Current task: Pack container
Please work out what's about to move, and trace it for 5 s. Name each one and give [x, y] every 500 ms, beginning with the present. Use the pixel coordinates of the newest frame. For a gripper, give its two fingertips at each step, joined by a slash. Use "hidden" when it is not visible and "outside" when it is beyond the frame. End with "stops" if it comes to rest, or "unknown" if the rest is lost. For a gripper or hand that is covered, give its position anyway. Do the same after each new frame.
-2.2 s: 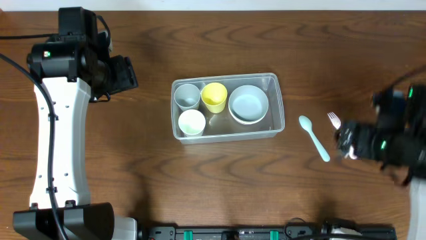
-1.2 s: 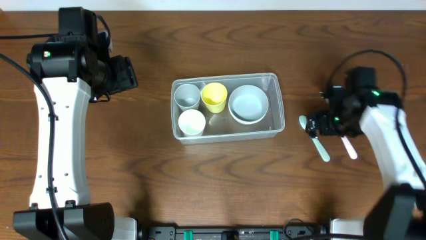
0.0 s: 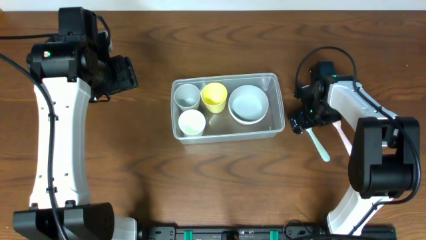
mint green plastic spoon: [314, 138] [314, 138] [315, 138] [315, 138] [316, 133] [310, 114] [267, 118] [242, 120] [244, 122] [242, 125] [240, 127]
robot's right gripper: [294, 130]/[321, 121] [298, 128]/[317, 121] [302, 126]/[313, 122] [303, 125]/[312, 122] [304, 125]/[312, 123] [302, 80]/[311, 76] [228, 100]/[233, 91] [222, 117]/[226, 108] [223, 119]/[227, 110] [223, 124]/[230, 108] [231, 101]/[248, 81]

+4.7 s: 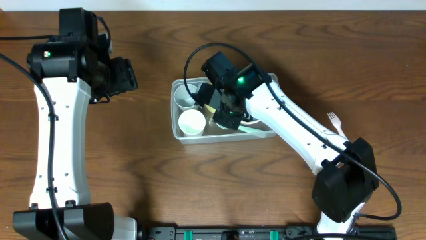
pale pink plastic fork: [342, 135] [342, 135] [342, 135] [342, 135] [342, 135] [342, 135] [341, 136] [339, 135] [317, 111] [269, 94] [244, 121]
robot's right gripper: [222, 122]/[229, 107] [280, 61]/[313, 43] [337, 97]/[372, 93] [320, 118]/[350, 113] [318, 124]/[346, 120] [323, 123]/[343, 120] [329, 123]/[338, 121] [330, 122]/[337, 121] [324, 87]/[331, 85] [233, 92]/[236, 85] [226, 119]/[228, 113]

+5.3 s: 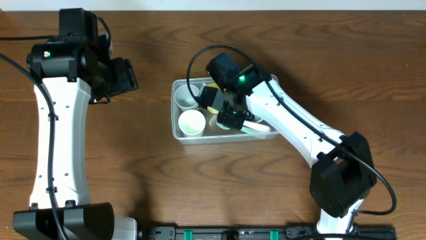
pale pink plastic fork: [245, 123] [242, 128] [240, 133] [237, 138] stops
robot's left gripper: [108, 91]/[134, 83] [109, 90]/[134, 82] [135, 52]/[172, 57] [131, 63]/[168, 68] [115, 100]/[156, 104] [114, 143]/[153, 146] stops
robot's right gripper: [227, 122]/[230, 113] [229, 99]/[237, 89] [299, 48]/[335, 46] [315, 52]/[353, 54] [314, 105]/[353, 111] [317, 131]/[354, 139] [317, 131]/[354, 139] [321, 131]/[358, 138] [315, 127]/[353, 127] [307, 134]/[345, 132] [307, 134]/[345, 132]

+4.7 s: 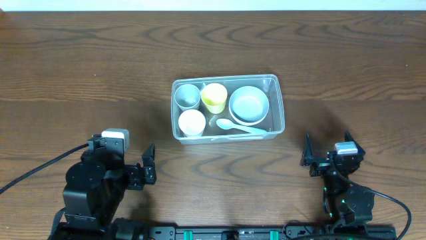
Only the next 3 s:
robot's left gripper: [114, 143]/[153, 145] [114, 144]/[153, 146] [111, 152]/[148, 151] [115, 134]/[150, 134] stops

